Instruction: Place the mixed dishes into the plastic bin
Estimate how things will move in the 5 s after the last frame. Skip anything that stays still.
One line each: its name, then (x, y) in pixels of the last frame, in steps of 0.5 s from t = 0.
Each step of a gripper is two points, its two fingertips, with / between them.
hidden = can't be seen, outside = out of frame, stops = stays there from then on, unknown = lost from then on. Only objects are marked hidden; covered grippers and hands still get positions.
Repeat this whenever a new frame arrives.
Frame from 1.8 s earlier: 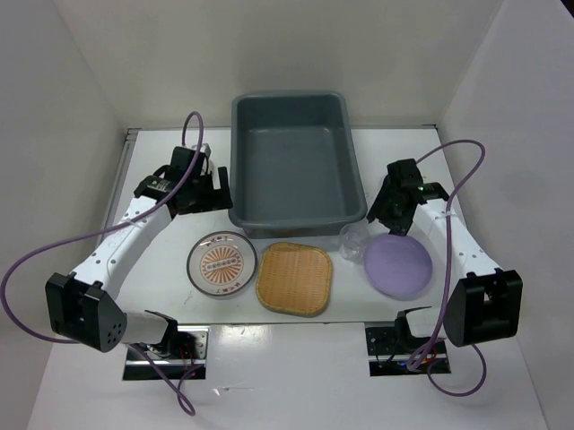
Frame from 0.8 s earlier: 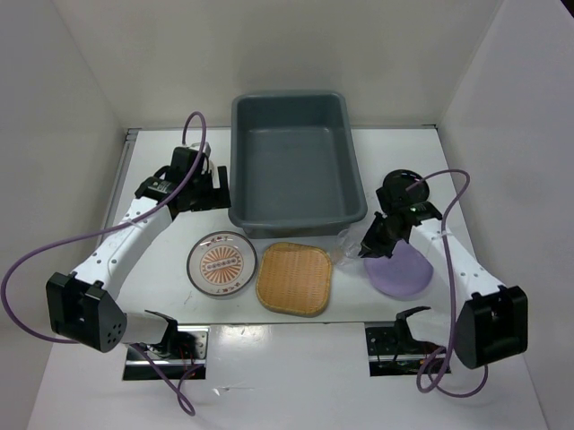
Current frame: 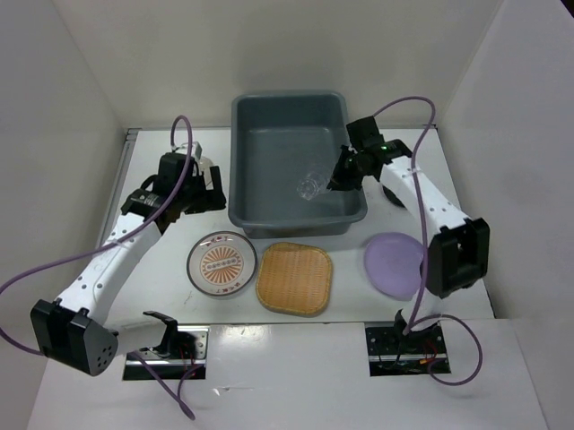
clear plastic cup: (313, 185) (324, 192) (325, 196) (326, 201) stops
robot's left gripper: (194, 202)/(224, 199) (192, 210)/(222, 207) (194, 206)/(223, 203) (188, 197)/(216, 191) (156, 193)/(173, 180) (158, 204)/(178, 191) (181, 231)/(195, 223) (204, 247)/(219, 240) (217, 246)/(233, 240) (227, 242)/(245, 238) (226, 240)/(244, 234)
robot's right gripper: (330, 187)/(330, 187) (338, 192)/(338, 192) (337, 202)/(341, 203) (332, 161)/(346, 166) (346, 167)/(361, 173) (375, 172)/(391, 180) (393, 177)/(410, 188) (395, 181)/(412, 192) (393, 203)/(406, 213) (333, 273)/(346, 280) (330, 295)/(341, 303)

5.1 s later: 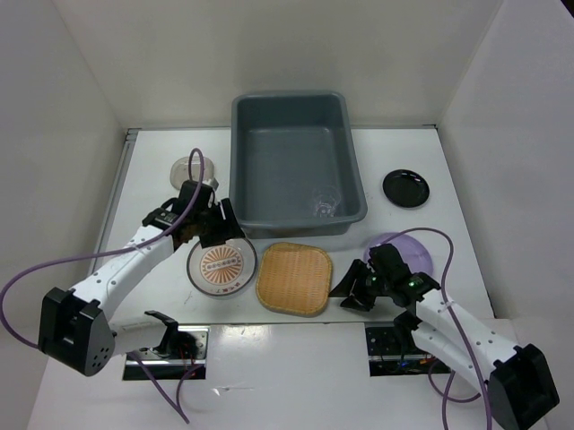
woven bamboo tray: (294, 279) (294, 279) (292, 277) (291, 277) (289, 275) (284, 274) (282, 273) (296, 277) (299, 276) (293, 256) (284, 228)
white plate with orange pattern: (222, 263) (222, 263) (222, 263) (222, 263) (219, 263) (214, 263) (211, 268) stops
robot's left gripper: (226, 241)/(244, 235) (226, 244)/(244, 238) (225, 244)/(243, 238) (228, 258)/(233, 257) (231, 263)/(234, 262) (234, 270)/(236, 269) (235, 270)/(237, 269) (234, 268)/(238, 267) (235, 260)/(239, 258) stops
robot's right gripper: (329, 294)/(340, 303) (321, 289)/(331, 298) (316, 286)/(322, 290) (318, 282)/(323, 287) (315, 280)/(319, 284) (307, 277)/(311, 281) (311, 277)/(312, 278) (323, 285)/(324, 286) (327, 293)/(328, 294) (311, 250)/(313, 250) (310, 223)/(311, 223)

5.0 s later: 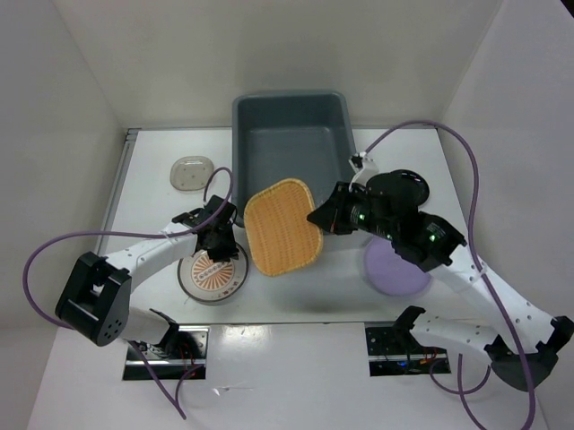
woven bamboo tray: (283, 227) (300, 179) (301, 160) (288, 158) (282, 159) (284, 163) stops
white plate with orange pattern: (213, 269) (213, 269) (213, 269) (213, 269) (213, 269) (213, 269) (213, 269) (213, 269) (217, 263) (229, 261) (249, 271)
robot's left gripper: (231, 259)/(237, 257) (229, 255)/(236, 253) (229, 253)/(237, 251) (230, 252)/(238, 250) (229, 252)/(238, 251) (223, 253)/(239, 250) (169, 238)/(184, 226) (167, 256)/(183, 246) (184, 253)/(198, 245) (195, 253)/(205, 247) (218, 260)/(224, 257)
robot's right gripper: (309, 215)/(311, 215) (333, 153)/(334, 153) (314, 142)/(316, 142) (303, 141)/(305, 141) (305, 153)/(307, 153) (304, 158)/(320, 161) (311, 119)/(335, 123) (320, 156)/(345, 160) (324, 153)/(349, 156) stops

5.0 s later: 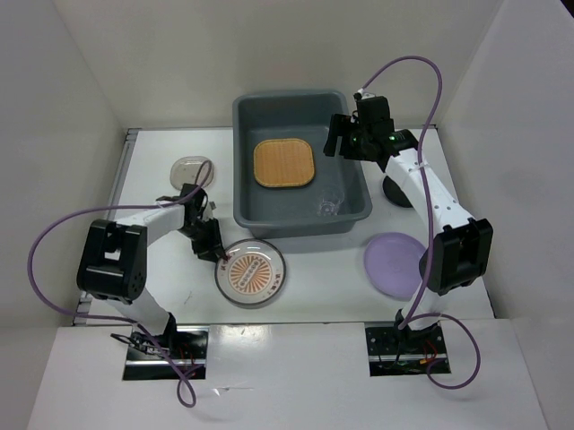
white plate with orange pattern: (250, 271) (269, 271) (261, 270) (268, 286) (303, 236) (299, 166) (292, 162) (286, 162) stops
robot's left gripper: (220, 261)/(226, 259) (238, 270)/(238, 270) (231, 269)/(231, 269) (235, 291)/(235, 291) (271, 231)/(271, 231) (270, 164)/(270, 164) (267, 166)/(267, 166) (255, 164)/(259, 162) (253, 168)/(267, 163) (255, 137)/(280, 133) (260, 189)/(284, 189)
robot's right gripper: (326, 150)/(351, 153) (327, 149)/(353, 153) (329, 147)/(355, 150) (334, 142)/(361, 146) (342, 142)/(370, 147) (369, 125)/(400, 135) (363, 144)/(392, 154) (362, 147)/(391, 157) (360, 152)/(390, 161) (398, 200)/(421, 213) (391, 222)/(401, 229)

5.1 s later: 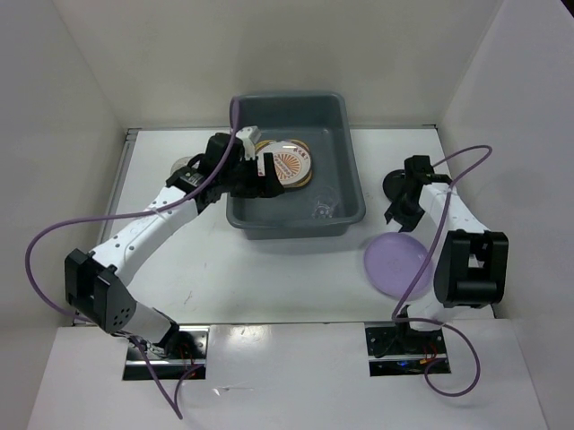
purple plate: (398, 265) (398, 265) (406, 247) (425, 214) (381, 126) (323, 123) (289, 149) (287, 154) (283, 160) stops
robot's left gripper: (259, 190)/(284, 190) (253, 190)/(278, 191) (250, 192)/(275, 192) (248, 195)/(273, 195) (232, 196)/(259, 194) (182, 214)/(208, 203) (182, 226)/(207, 215) (182, 228)/(207, 217) (182, 227)/(207, 216) (186, 225)/(211, 214) (188, 222)/(213, 212)
robot's right gripper: (390, 223)/(400, 230) (376, 230)/(385, 237) (380, 236)/(380, 236) (404, 202)/(404, 202) (349, 110)/(349, 110) (296, 118)/(296, 118) (264, 157)/(264, 157) (263, 163)/(264, 162) (253, 170)/(274, 162) (326, 115)/(352, 117) (392, 143)/(409, 149)

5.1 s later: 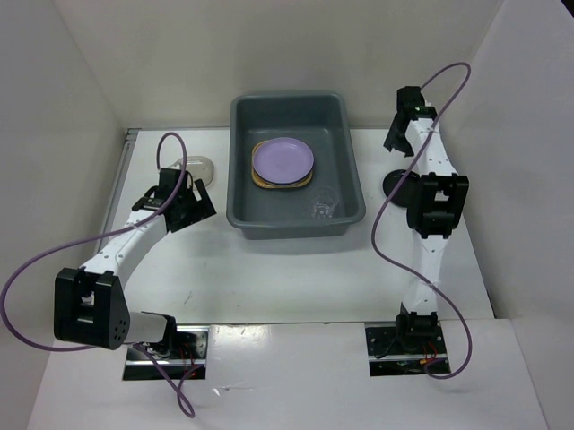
small black plate: (405, 188) (405, 188) (405, 188) (405, 187) (407, 184) (410, 170) (366, 137) (299, 139) (289, 153) (288, 158) (286, 159)
robot's right gripper: (392, 151)/(405, 156) (380, 172)/(390, 174) (384, 174)/(392, 175) (384, 177)/(391, 178) (391, 180)/(391, 180) (400, 166)/(400, 166) (350, 121)/(350, 121) (282, 144)/(282, 144) (267, 160)/(267, 160) (268, 168)/(275, 164) (263, 157)/(287, 146)

